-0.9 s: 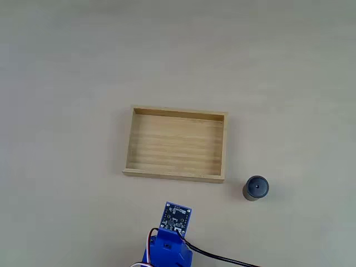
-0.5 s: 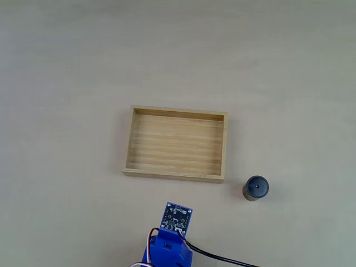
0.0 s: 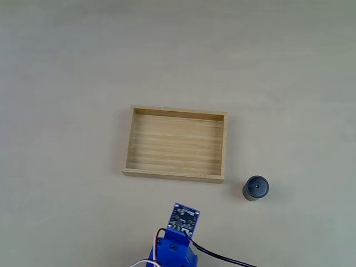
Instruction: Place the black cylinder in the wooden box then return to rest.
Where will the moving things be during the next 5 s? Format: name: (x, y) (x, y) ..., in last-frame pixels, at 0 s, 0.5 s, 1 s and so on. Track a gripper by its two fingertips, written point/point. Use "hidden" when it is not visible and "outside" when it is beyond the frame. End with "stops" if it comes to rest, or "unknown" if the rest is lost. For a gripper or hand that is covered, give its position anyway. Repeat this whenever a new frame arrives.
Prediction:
blue robot gripper: (174, 238)/(179, 240) (199, 236)/(204, 239) (230, 214)/(243, 222) (236, 199)/(255, 211) (243, 190)/(263, 204) (245, 186)/(266, 200) (245, 184)/(266, 198) (246, 183)/(265, 196) (247, 183)/(264, 196) (248, 181)/(265, 194) (247, 165)/(264, 176)

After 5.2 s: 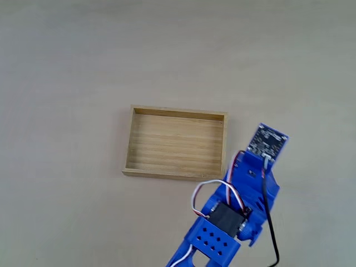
blue robot gripper: (245, 156)/(263, 166) (184, 135)/(205, 139) (174, 138)/(194, 140) (171, 141)/(191, 142) (171, 142)/(193, 142) (171, 142)/(195, 142) (172, 151)/(194, 152) (175, 167)/(190, 169) (177, 183)/(187, 185) (170, 209)/(176, 210) (167, 227)/(172, 228)

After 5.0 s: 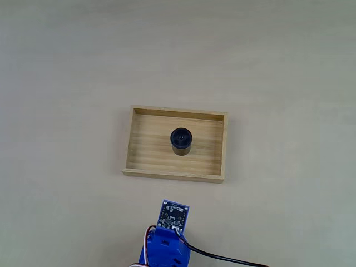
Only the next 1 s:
blue robot gripper: (167, 227)/(172, 228) (167, 232)/(172, 233) (166, 236)/(171, 238)

